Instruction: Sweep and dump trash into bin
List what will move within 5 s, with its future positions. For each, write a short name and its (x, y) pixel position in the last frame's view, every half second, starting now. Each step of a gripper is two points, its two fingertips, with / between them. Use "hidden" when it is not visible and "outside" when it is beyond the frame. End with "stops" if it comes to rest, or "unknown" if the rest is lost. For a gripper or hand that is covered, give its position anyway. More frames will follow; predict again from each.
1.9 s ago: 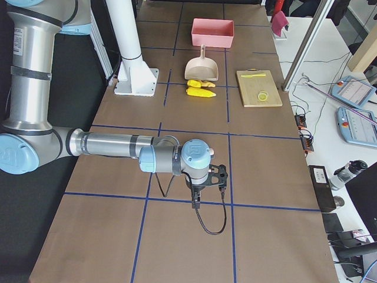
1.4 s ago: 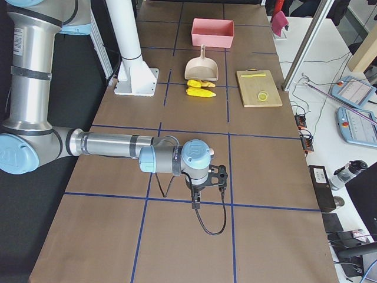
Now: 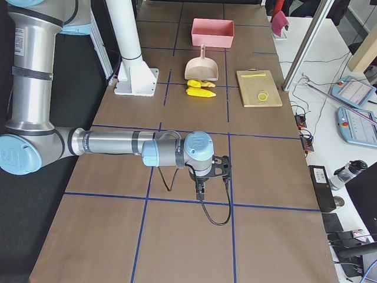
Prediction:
beige hand brush: hidden hidden (190, 156) (190, 156) (190, 156) (190, 156) (190, 156) (191, 156) (192, 154) (195, 145) (199, 136)
robot's left gripper: outside outside/(216, 5) (224, 8)/(215, 11) (221, 13)/(212, 16) (220, 16)/(211, 19) (220, 16)/(210, 19) (219, 16)/(210, 19) (219, 17)/(210, 19) (218, 19)/(208, 22) (214, 28)/(203, 29) (205, 39)/(193, 39)
robot's right gripper: (201, 174)/(201, 195) (200, 171)/(200, 192) (198, 156)/(197, 175) (190, 143)/(188, 160) (182, 146)/(180, 162) (178, 152)/(177, 167) (177, 154)/(177, 167) (178, 159)/(177, 163) (179, 153)/(179, 157) (180, 146)/(180, 151) (186, 135)/(186, 139)

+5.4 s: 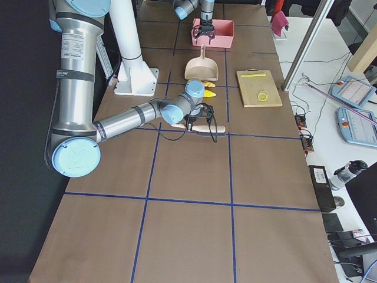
beige hand brush: (201, 129) (202, 126) (202, 122) (202, 120) (202, 120) (202, 119) (201, 117) (197, 108) (193, 100) (192, 96) (190, 97)
robot's left gripper: (208, 45)/(196, 45) (209, 49)/(197, 49) (207, 53)/(195, 52) (206, 54)/(195, 54) (206, 55)/(195, 55) (205, 55)/(200, 55) stops
robot's right gripper: (189, 128)/(188, 132) (189, 121)/(188, 125) (189, 119)/(188, 123) (189, 118)/(188, 122) (188, 117)/(188, 121) (188, 117)/(188, 121) (188, 116)/(187, 120) (187, 106)/(187, 110) (181, 99)/(181, 102) (180, 95)/(179, 98) (178, 96)/(178, 99)

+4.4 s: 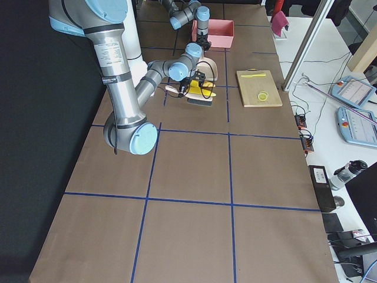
beige hand brush: (192, 96) (190, 97) (190, 96) (189, 94) (189, 88) (190, 81) (191, 74) (193, 71) (194, 68) (196, 65) (198, 65)
yellow toy corn cob: (201, 93) (201, 93) (201, 92) (201, 92) (201, 87) (201, 80) (200, 75) stops
yellow toy potato: (194, 84) (194, 84) (194, 84) (194, 84) (194, 79) (193, 73) (193, 68) stops
tan toy ginger root: (207, 84) (207, 84) (207, 84) (207, 84) (206, 81) (206, 75) (206, 70) (206, 72) stops
robot's right gripper: (180, 95)/(179, 98) (179, 96)/(178, 99) (173, 98)/(172, 101) (176, 95)/(176, 98) (178, 88)/(178, 91) (179, 79)/(179, 82) (180, 74)/(180, 77) (181, 70)/(181, 73) (183, 68)/(183, 71) (184, 67)/(184, 70) (186, 64)/(186, 66)

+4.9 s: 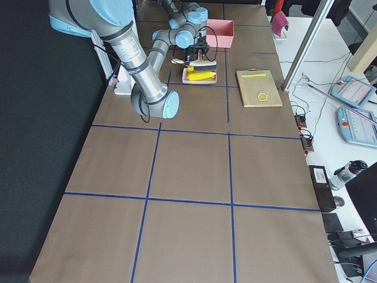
beige hand brush: (197, 64) (202, 68) (207, 71) (209, 84) (211, 97) (213, 110) (212, 115) (207, 124) (201, 133) (200, 135) (199, 138)
beige dustpan: (200, 70) (202, 66) (204, 61) (207, 45) (209, 29) (212, 14) (214, 7) (215, 5) (215, 6) (214, 6) (213, 7)
yellow toy corn cob: (201, 76) (204, 70) (207, 64) (209, 49) (211, 33) (213, 18) (214, 10) (216, 7) (216, 8) (214, 10) (212, 12)
yellow toy potato: (193, 70) (195, 65) (196, 60) (199, 45) (202, 31) (205, 16) (206, 8) (208, 4) (208, 4) (207, 7) (205, 10)
tan toy ginger root: (207, 73) hidden hidden hidden hidden hidden hidden hidden (219, 4) (217, 9) (214, 13)
robot's left gripper: (201, 59)/(197, 59) (199, 59)/(195, 58) (202, 55)/(198, 55) (205, 43)/(200, 43) (204, 24)/(200, 25) (206, 7)/(202, 8) outside outside outside outside outside
robot's right gripper: (186, 65)/(186, 68) (188, 61)/(188, 64) (195, 72)/(194, 75) (196, 87)/(196, 91) (196, 101)/(196, 104) (198, 113)/(198, 116) (198, 117)/(198, 120) (193, 124)/(193, 128) (185, 135)/(186, 139) (183, 137)/(183, 141) (183, 138)/(184, 142)

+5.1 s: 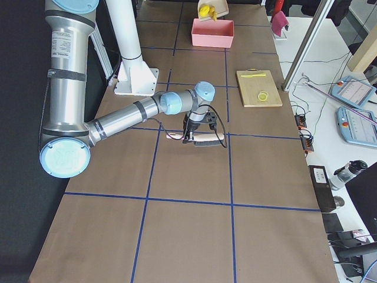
beige hand brush: (199, 139) (195, 144) (191, 150) (189, 152) stops
beige dustpan: (213, 8) (213, 7) (214, 7) (214, 6) (214, 6) (214, 5) (213, 4) (211, 4) (211, 9) (207, 17) (204, 34)
tan toy ginger root: (214, 15) (213, 22) (212, 28) (212, 32) (212, 32) (212, 32) (212, 32) (212, 32) (212, 32) hidden hidden
robot's left gripper: outside outside outside outside outside outside outside outside outside (207, 3)/(202, 4) (200, 28)/(195, 28)
robot's right gripper: (184, 139)/(184, 143) (187, 147)/(187, 151) (179, 151)/(179, 155) (174, 150)/(173, 154) (174, 148)/(173, 156) (177, 140)/(176, 154) (185, 136)/(183, 151) (197, 137)/(194, 153) (204, 144)/(199, 161) (204, 155)/(202, 173) (201, 159)/(200, 178)

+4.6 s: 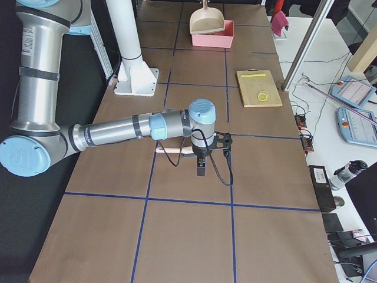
beige dustpan: (207, 19) (203, 37) (199, 54) (198, 64) (200, 66) (201, 67) stops
robot's left gripper: (206, 7)/(201, 8) (198, 32)/(194, 32) (199, 48)/(195, 48) (201, 52)/(197, 52) (203, 53)/(199, 53) (205, 54)/(200, 54) (206, 55)/(201, 55) (213, 52)/(201, 53) (216, 47)/(205, 49) (223, 27)/(212, 31) (219, 6)/(212, 13)

